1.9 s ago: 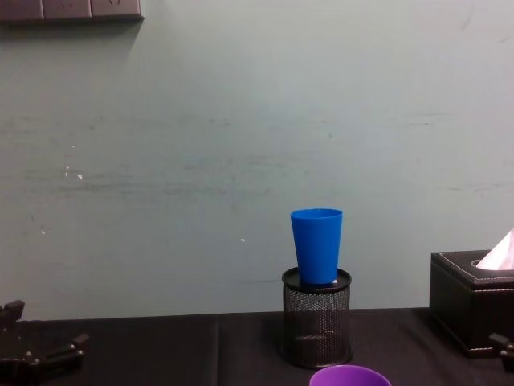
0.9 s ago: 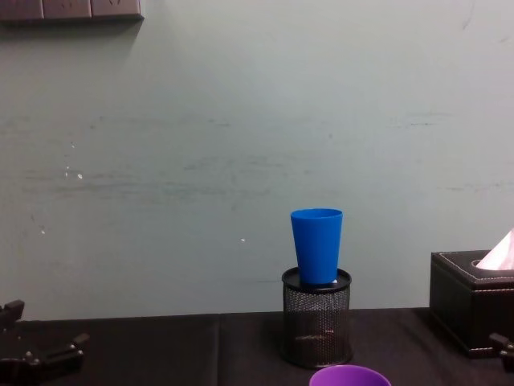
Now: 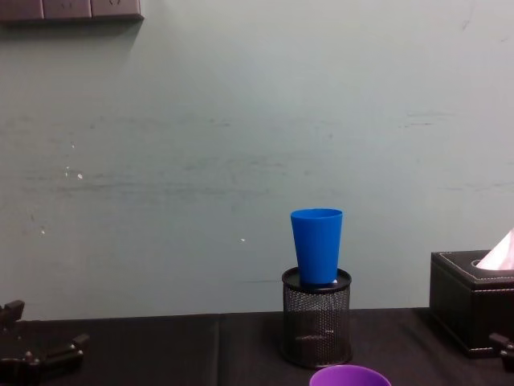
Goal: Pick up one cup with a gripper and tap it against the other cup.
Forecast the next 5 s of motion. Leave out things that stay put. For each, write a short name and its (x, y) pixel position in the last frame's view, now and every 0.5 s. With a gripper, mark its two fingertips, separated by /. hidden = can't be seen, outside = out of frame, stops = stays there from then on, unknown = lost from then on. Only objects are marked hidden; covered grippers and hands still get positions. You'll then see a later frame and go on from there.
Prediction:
right gripper: (492, 339)/(458, 384) (492, 329)/(470, 384) (496, 292)/(512, 354) (477, 315)/(494, 384) (445, 354)/(454, 384) (420, 369)/(420, 384) (394, 384)/(385, 384) (363, 378)/(341, 384) (352, 375)/(329, 384) (345, 381)/(329, 384) (345, 381)/(329, 384)

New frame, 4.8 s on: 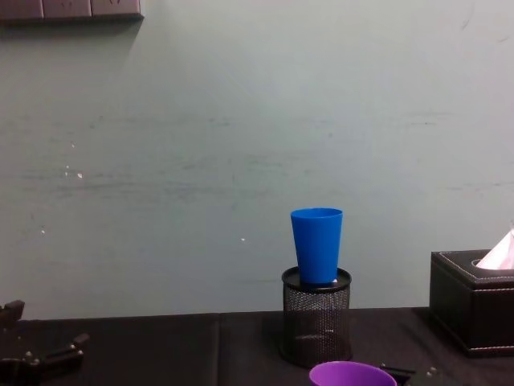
purple plastic cup: (353, 384) (353, 384) (361, 372) (352, 321) (348, 295) (346, 286) (345, 281) stops
right gripper: (345, 381)/(329, 384) (345, 381)/(329, 384) (357, 335)/(335, 372) (347, 280)/(324, 314) (343, 253)/(319, 285) (341, 243)/(317, 275) (340, 240)/(316, 270) stops

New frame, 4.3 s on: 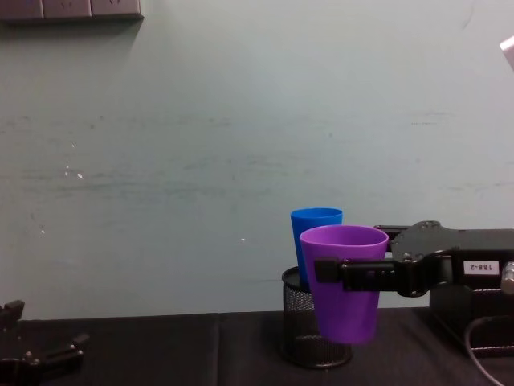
purple plastic cup: (345, 281) (345, 281) (345, 281) (345, 281) (345, 281) (345, 281) (347, 277) (349, 259) (350, 245) (344, 240) (333, 236)
right gripper: (340, 240)/(316, 270) (340, 240)/(316, 270) (340, 240)/(316, 270) (340, 240)/(316, 270) (340, 240)/(316, 270) (340, 240)/(316, 270) (343, 236)/(318, 265) (347, 224)/(320, 246) (350, 215)/(322, 232) (346, 212)/(317, 226) (336, 209)/(306, 222)

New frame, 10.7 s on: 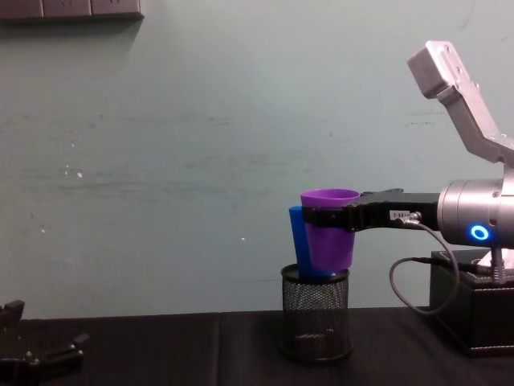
purple plastic cup: (330, 228) (330, 228) (330, 228) (329, 235) (325, 242) (326, 255) (328, 271) (330, 284) stops
right gripper: (333, 202)/(303, 215) (333, 202)/(303, 215) (333, 202)/(303, 215) (332, 207)/(301, 220) (328, 210)/(295, 226) (329, 220)/(293, 240) (330, 232)/(293, 256) (331, 242)/(293, 269) stops

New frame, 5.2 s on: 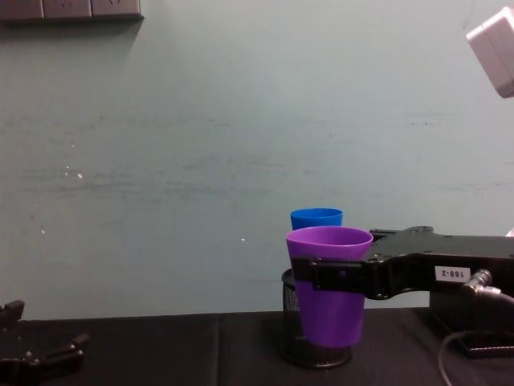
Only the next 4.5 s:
purple plastic cup: (330, 284) (330, 284) (330, 284) (330, 284) (330, 284) (333, 289) (340, 305) (348, 330) (358, 356) (367, 383)
right gripper: (331, 242)/(293, 269) (331, 242)/(293, 269) (331, 242)/(293, 269) (331, 242)/(293, 269) (331, 242)/(293, 269) (333, 246)/(296, 274) (341, 262)/(303, 293) (350, 286)/(313, 320) (361, 314)/(324, 349) (371, 343)/(336, 378)

